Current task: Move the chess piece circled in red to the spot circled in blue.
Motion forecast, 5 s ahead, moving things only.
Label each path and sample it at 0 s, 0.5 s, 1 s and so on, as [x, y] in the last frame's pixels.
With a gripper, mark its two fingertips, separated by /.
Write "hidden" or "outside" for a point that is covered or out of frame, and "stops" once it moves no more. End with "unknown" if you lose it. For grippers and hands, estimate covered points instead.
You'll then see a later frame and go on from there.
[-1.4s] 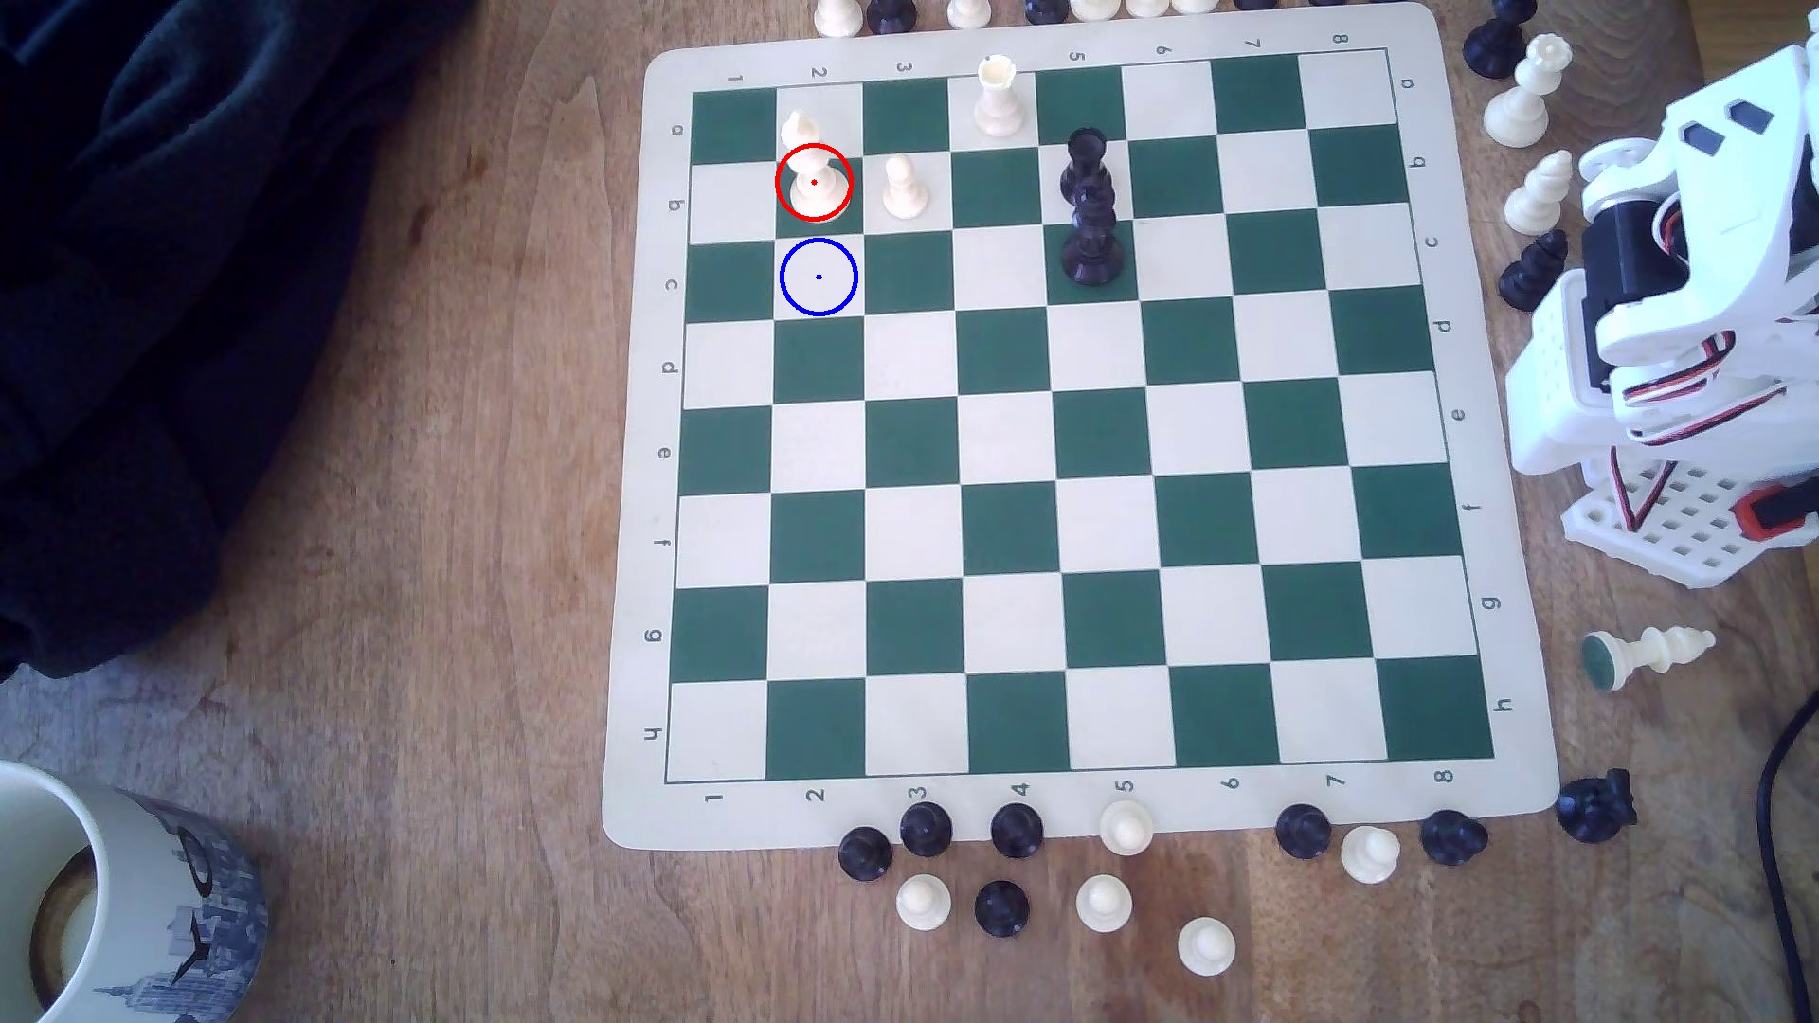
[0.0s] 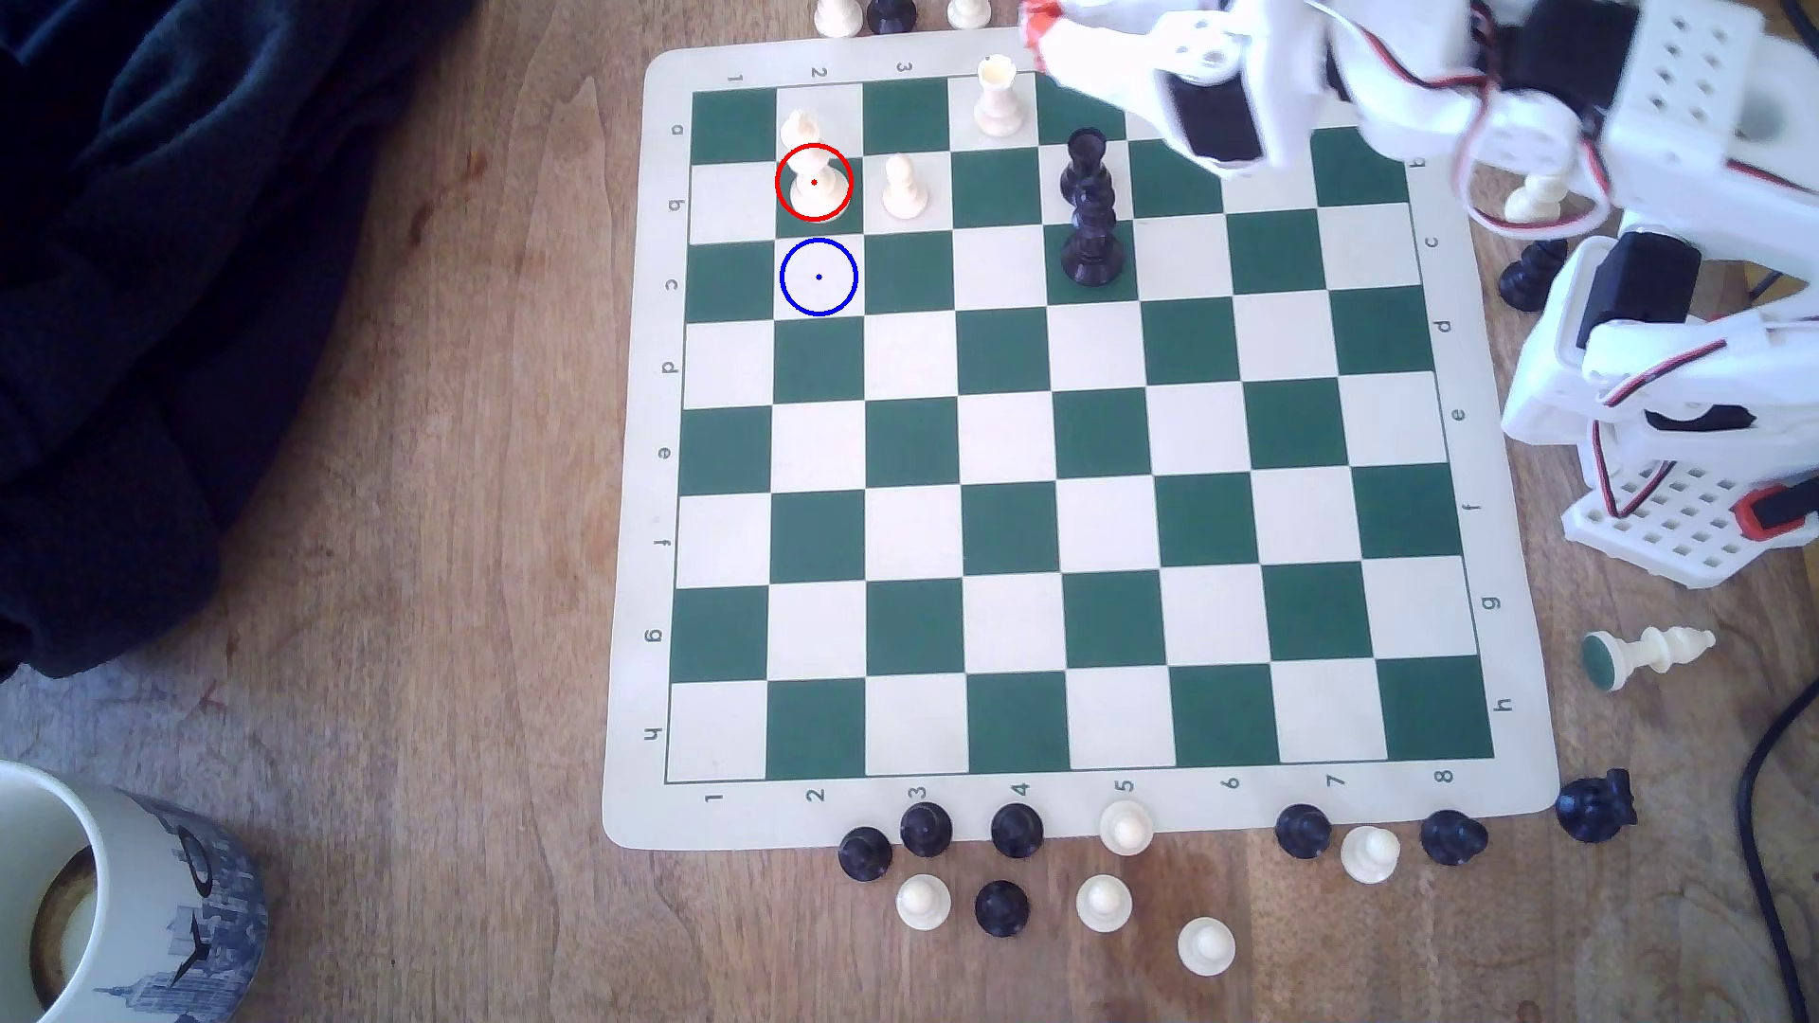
white chess king: [810, 162] [810, 162] [810, 162] [810, 162] [810, 162] [810, 162] [810, 162] [807, 159] [790, 165] [798, 202] [806, 240]
gripper: [1003, 68]/[1004, 68] [881, 89]/[881, 88] [817, 115]/[843, 81] [805, 132]/[838, 85] [793, 167]/[820, 124] [789, 179]/[811, 142] [781, 177]/[797, 151] [780, 168]/[792, 149] [750, 174]/[761, 153] [785, 244]/[795, 224] [775, 249]/[786, 229]

